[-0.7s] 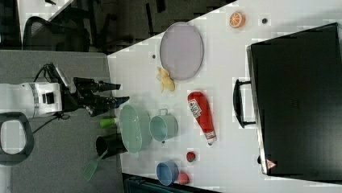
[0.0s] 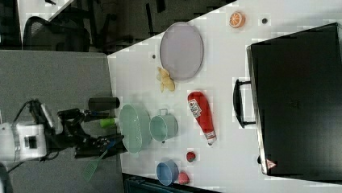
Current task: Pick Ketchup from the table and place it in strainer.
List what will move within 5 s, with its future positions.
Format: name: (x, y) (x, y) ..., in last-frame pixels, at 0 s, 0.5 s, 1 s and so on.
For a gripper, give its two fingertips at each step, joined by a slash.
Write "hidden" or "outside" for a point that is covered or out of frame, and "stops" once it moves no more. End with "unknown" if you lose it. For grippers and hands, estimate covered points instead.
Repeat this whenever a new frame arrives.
red ketchup bottle: (201, 115) (201, 115) (201, 115) (201, 115) (201, 115) (196, 112) (185, 107) (154, 110) (114, 115) (118, 120) (129, 125)
black two-finger gripper: (113, 116)/(123, 137) (149, 122)/(161, 130) (171, 119)/(183, 121) (183, 114)/(195, 115) (195, 114)/(206, 115) (196, 112)/(206, 113) (186, 109)/(196, 109) (156, 112)/(166, 113) (116, 117)/(126, 118) (119, 122)/(127, 123) (129, 128)/(136, 129)

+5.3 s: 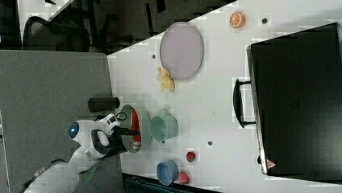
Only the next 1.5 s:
black two-finger gripper: (134, 131)/(141, 133) (124, 119)/(133, 127) (114, 108)/(125, 122) (104, 97)/(117, 117)

